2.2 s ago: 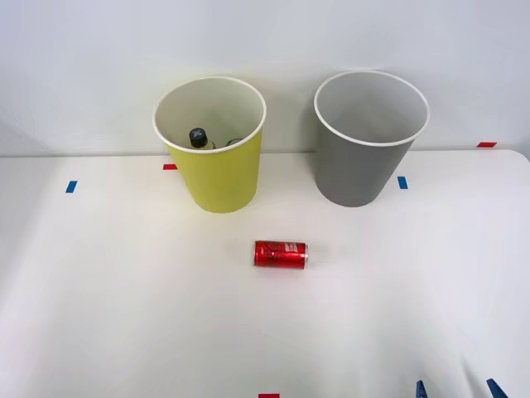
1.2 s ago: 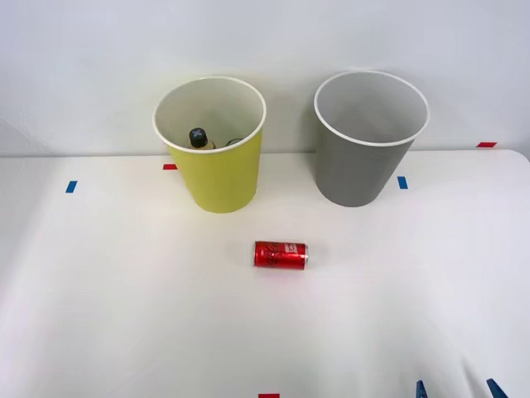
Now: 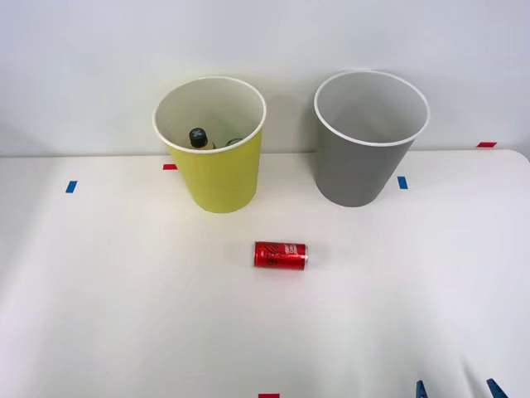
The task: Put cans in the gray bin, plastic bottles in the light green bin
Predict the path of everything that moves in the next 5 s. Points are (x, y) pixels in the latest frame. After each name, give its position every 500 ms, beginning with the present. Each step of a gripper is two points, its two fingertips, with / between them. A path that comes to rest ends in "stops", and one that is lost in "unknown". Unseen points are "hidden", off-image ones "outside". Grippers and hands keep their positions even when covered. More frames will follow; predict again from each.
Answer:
robot's right gripper: (423, 386)/(488, 384) (423, 386)/(488, 384) (423, 386)/(488, 384) (423, 386)/(488, 384) (423, 386)/(488, 384) (417, 389)/(480, 386) (406, 379)/(469, 354) (389, 342)/(438, 296) (357, 308)/(391, 259) (344, 285)/(369, 227) (323, 281)/(337, 222)

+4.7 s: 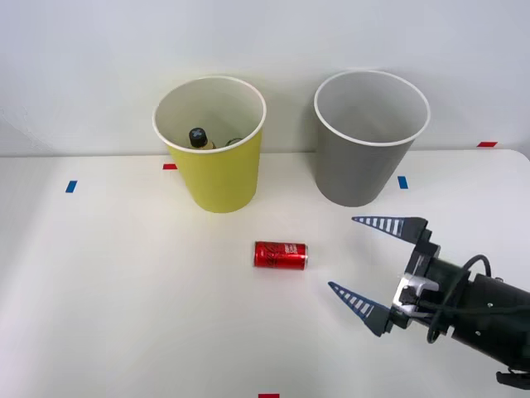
robot's right gripper: (334, 283)/(356, 224) (310, 283)/(320, 224) (293, 275)/(300, 217) (286, 274)/(300, 217) (277, 284)/(291, 226) (283, 289)/(284, 231) (278, 292)/(278, 237) (282, 293)/(280, 239) (278, 288)/(278, 237) (274, 287)/(274, 236) (272, 282)/(273, 233)

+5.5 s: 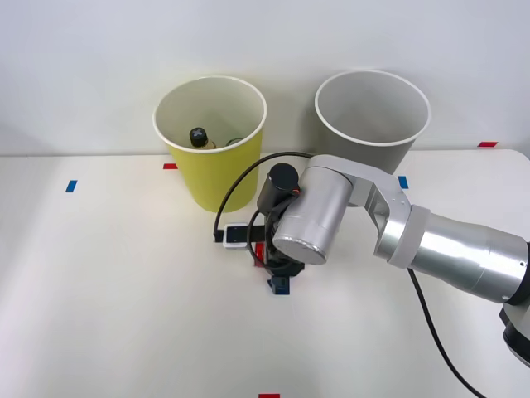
red soda can: (281, 255) (282, 254) (285, 250) (293, 224) (304, 191) (325, 121) (346, 73) (375, 51) (359, 112) hidden hidden
robot's right gripper: (273, 278)/(273, 230) (275, 265)/(275, 241) (277, 250)/(277, 249) (275, 225)/(275, 224) (299, 189)/(299, 189) (318, 112)/(319, 112) (339, 60)/(340, 59) (370, 40)/(370, 40) (356, 51)/(385, 41) (341, 50)/(395, 31) (358, 71)/(416, 54)

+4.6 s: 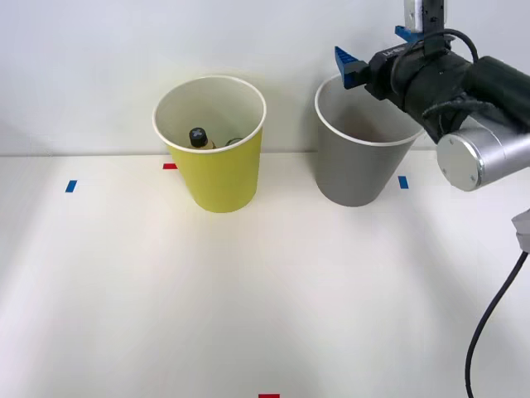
robot's right gripper: (341, 49)/(396, 30) (366, 83)/(425, 67) (414, 148)/(478, 136) (447, 215)/(512, 214) (444, 250)/(508, 259) (445, 283)/(509, 293) (440, 295)/(502, 305) (432, 329)/(499, 330) (413, 367)/(483, 367) (399, 385)/(467, 384) (403, 389)/(472, 389)

